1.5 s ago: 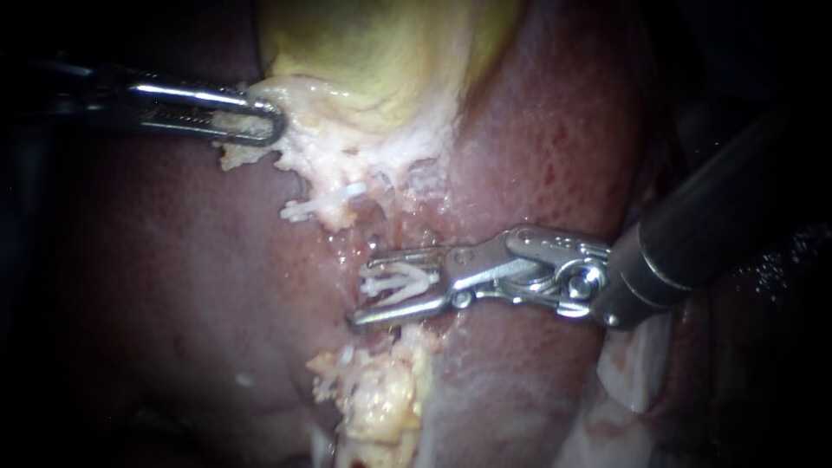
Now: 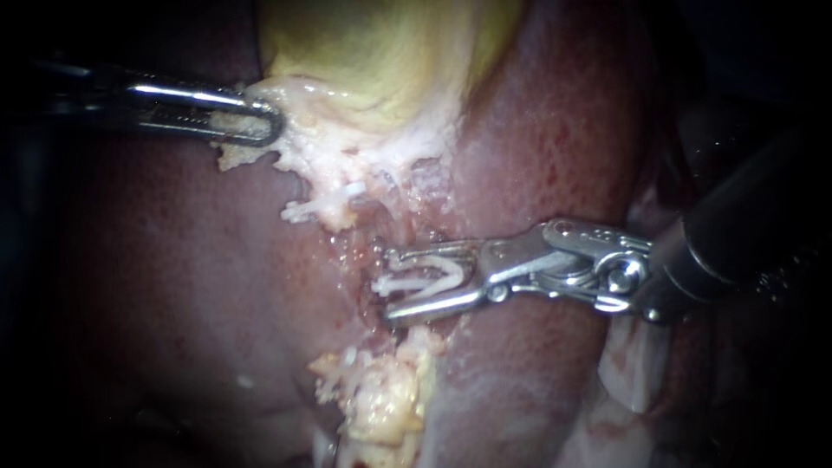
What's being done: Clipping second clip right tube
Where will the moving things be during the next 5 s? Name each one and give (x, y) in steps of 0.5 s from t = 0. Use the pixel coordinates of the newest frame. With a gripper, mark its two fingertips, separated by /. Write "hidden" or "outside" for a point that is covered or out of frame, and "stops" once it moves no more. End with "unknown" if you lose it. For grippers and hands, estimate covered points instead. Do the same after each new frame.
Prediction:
white surgical clip: (421, 274) (439, 276) (440, 276) (431, 275) (417, 277) (405, 279) (401, 286) (396, 300) (390, 307) (388, 314) (387, 318)
right gripper: (386, 255)/(382, 315) (414, 247)/(409, 310) (420, 246)/(415, 308) (411, 248)/(407, 308) (394, 251)/(389, 312) (376, 255)/(370, 315) (367, 268)/(355, 323) (358, 279)/(346, 340) (349, 284)/(340, 347) (344, 293)/(335, 355) (342, 303)/(335, 358)

